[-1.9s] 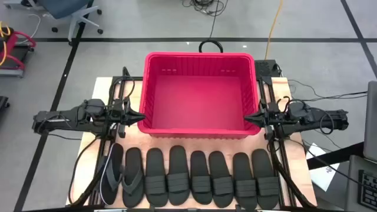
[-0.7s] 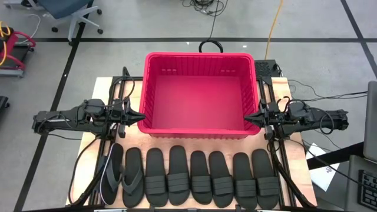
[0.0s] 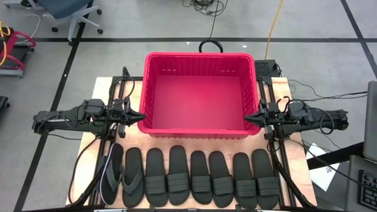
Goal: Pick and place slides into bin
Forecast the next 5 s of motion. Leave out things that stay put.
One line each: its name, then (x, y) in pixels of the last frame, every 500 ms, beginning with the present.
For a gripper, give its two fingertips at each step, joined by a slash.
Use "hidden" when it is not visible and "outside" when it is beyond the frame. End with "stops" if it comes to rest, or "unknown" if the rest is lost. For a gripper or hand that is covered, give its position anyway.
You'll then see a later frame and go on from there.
robot's right gripper: (244, 118)/(244, 118) (244, 118)/(244, 118) (244, 118)/(244, 118) (244, 118)/(244, 118) (244, 118)/(244, 118) (246, 110)/(246, 108) (267, 134)/(263, 126) (274, 157)/(269, 149) (270, 177)/(264, 170) (264, 182)/(261, 176) (269, 188)/(267, 181)

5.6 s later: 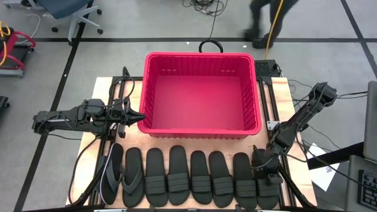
black slide sandal: (266, 179) (267, 179) (266, 180) (264, 141) (262, 91) (243, 78) (230, 88) (233, 96) (233, 97) (234, 99) (233, 104)
robot's right gripper: (270, 187)/(270, 187) (273, 190)/(273, 190) (271, 192)/(271, 192) (267, 168)/(267, 168) (256, 103)/(256, 103) (241, 89)/(241, 88) (233, 99)/(233, 99) (236, 107)/(236, 107) (234, 105)/(234, 105) (235, 105)/(235, 105) (236, 104)/(236, 102)

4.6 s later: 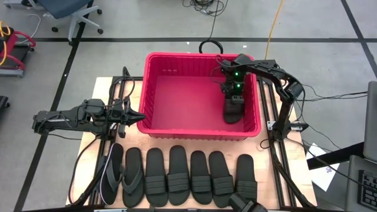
robot's left gripper: (146, 117)/(146, 118) (146, 117)/(146, 118) (146, 117)/(146, 118) (146, 117)/(146, 118) (143, 111)/(143, 112) (141, 107)/(141, 108) (138, 99)/(138, 99) (140, 95)/(140, 95) (140, 94)/(140, 94) (143, 98)/(143, 99) (144, 104)/(144, 106)
robot's right gripper: (235, 105)/(235, 105) (236, 105)/(237, 102) (233, 99)/(233, 94) (235, 85)/(235, 84) (243, 96)/(243, 96) (243, 97)/(243, 97) (247, 106)/(247, 106) (254, 143)/(254, 143) (269, 179)/(269, 179) (260, 181)/(260, 181) (251, 186)/(249, 177)

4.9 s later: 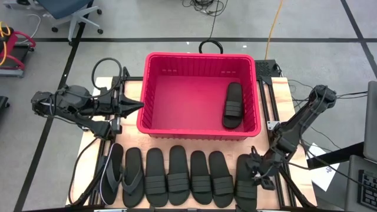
black slide sandal: (246, 183) (246, 183) (246, 183) (252, 188) (253, 165) (254, 126) (254, 117) (232, 97) (227, 91) (220, 93) (216, 98)
robot's left gripper: (144, 104)/(144, 106) (145, 105)/(144, 106) (145, 104)/(145, 106) (145, 104)/(145, 106) (145, 105)/(145, 107) (145, 102)/(145, 103) (153, 93)/(154, 94) (167, 95)/(167, 96) (158, 94)/(158, 95) (154, 93)/(155, 94) (154, 89)/(154, 90)
robot's right gripper: (253, 187)/(250, 180) (249, 190)/(247, 182) (249, 191)/(249, 189) (257, 198)/(257, 198) (258, 176)/(258, 176) (268, 143)/(268, 143) (267, 126)/(267, 126) (238, 107)/(238, 107) (228, 93)/(228, 92) (222, 102)/(222, 102) (218, 108)/(218, 108)

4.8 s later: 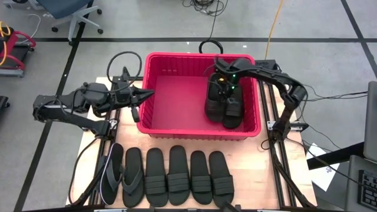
robot's left gripper: (154, 91)/(154, 92) (154, 88)/(154, 89) (154, 89)/(155, 90) (155, 91)/(155, 92) (155, 91)/(155, 92) (155, 92)/(155, 93) (155, 92)/(155, 93) (156, 94)/(156, 96) (156, 102)/(156, 103) (157, 134)/(157, 134) (157, 144)/(157, 144)
robot's right gripper: (218, 105)/(218, 105) (218, 108)/(218, 107) (221, 106)/(220, 104) (223, 105)/(221, 100) (209, 93)/(208, 89) (201, 104)/(201, 104) (209, 111)/(209, 111) (209, 110)/(209, 110) (206, 101)/(206, 101) (234, 117)/(234, 117) (248, 139)/(248, 139)

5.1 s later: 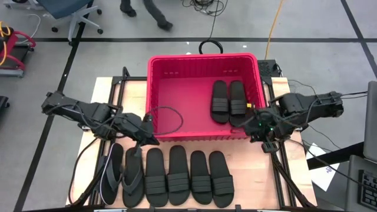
robot's left gripper: (160, 145)/(160, 145) (166, 146)/(166, 146) (166, 137)/(166, 137) (165, 132)/(165, 132) (168, 140)/(168, 140) (170, 150)/(170, 150) (171, 135)/(171, 135) (187, 148)/(187, 148) (201, 160)/(200, 160) (214, 157)/(214, 157) (179, 144)/(179, 144)
robot's right gripper: (252, 143)/(252, 143) (267, 148)/(267, 148) (265, 140)/(265, 140) (257, 136)/(257, 136) (260, 140)/(260, 140) (244, 147)/(244, 147) (244, 145)/(244, 145) (249, 119)/(249, 119) (248, 115)/(248, 115) (260, 149)/(258, 146) (249, 169)/(246, 164)

